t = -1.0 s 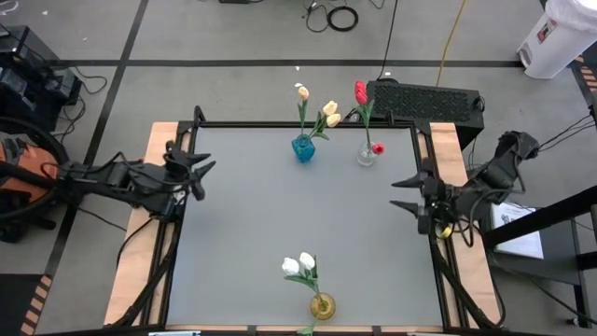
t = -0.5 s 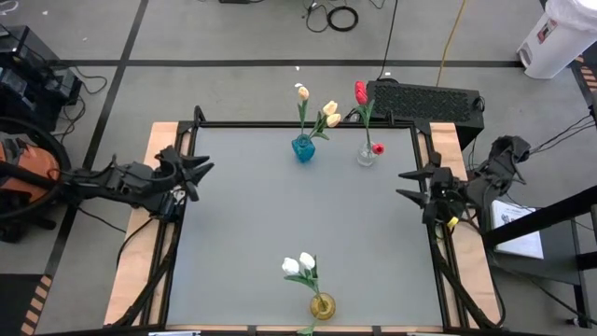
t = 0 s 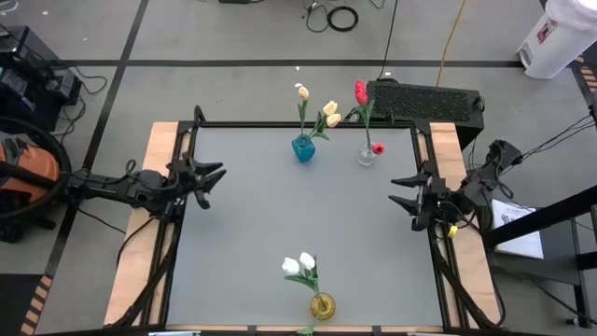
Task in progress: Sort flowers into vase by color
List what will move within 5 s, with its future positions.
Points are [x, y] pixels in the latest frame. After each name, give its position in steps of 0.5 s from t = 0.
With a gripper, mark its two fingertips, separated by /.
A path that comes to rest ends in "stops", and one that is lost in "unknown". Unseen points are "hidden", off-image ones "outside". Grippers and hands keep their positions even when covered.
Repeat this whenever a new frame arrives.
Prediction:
robot's left gripper: [224, 164]/[226, 171] [231, 173]/[234, 180] [233, 177]/[235, 184] [238, 197]/[237, 206] stops

